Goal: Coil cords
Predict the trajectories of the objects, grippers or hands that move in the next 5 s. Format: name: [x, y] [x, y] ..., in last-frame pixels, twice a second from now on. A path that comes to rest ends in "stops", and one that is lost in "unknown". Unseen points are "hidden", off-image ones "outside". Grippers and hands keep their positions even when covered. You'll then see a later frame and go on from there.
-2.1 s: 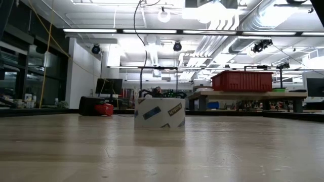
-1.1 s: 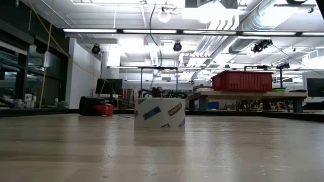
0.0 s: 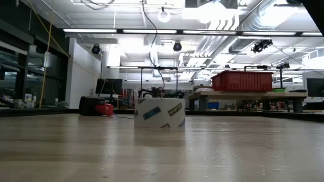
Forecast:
thin blue cord: [151, 53] [151, 53] [137, 55] [146, 53] [154, 52] [156, 52] [154, 52] [154, 52] [155, 56] [157, 61] [157, 59]

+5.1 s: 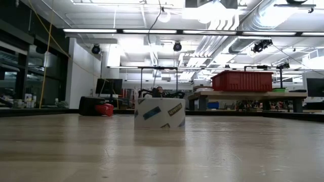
thin blue cord: [156, 58] [175, 58] [170, 65] [171, 66] [173, 68] [170, 76] [84, 66] [119, 67] [154, 69] [189, 71] [171, 71]

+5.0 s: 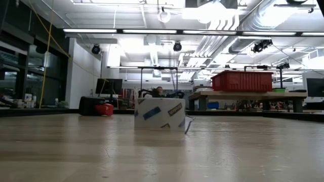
thin blue cord: [171, 71] [184, 70] [195, 71] [148, 56] [147, 56] [145, 56] [139, 56] [111, 61] [77, 84] [82, 100] [132, 82]

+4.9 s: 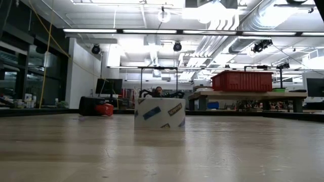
thin blue cord: [144, 68] [104, 109] [130, 94] [156, 78] [160, 76] [163, 75] [164, 76] [163, 77] [162, 78] [150, 77] [135, 76]

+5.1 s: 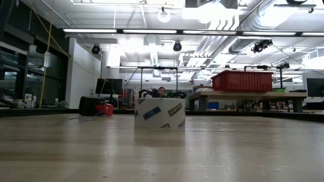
thin blue cord: [132, 76] [134, 80] [136, 85] [98, 80] [67, 77] [86, 78] [139, 76] [158, 76] [159, 73] [150, 70] [147, 69]

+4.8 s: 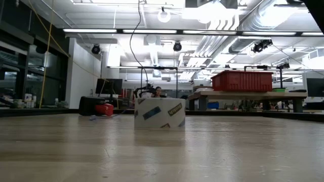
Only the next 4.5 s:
thin blue cord: [144, 68] [152, 70] [155, 71] [160, 72] [165, 73] stops

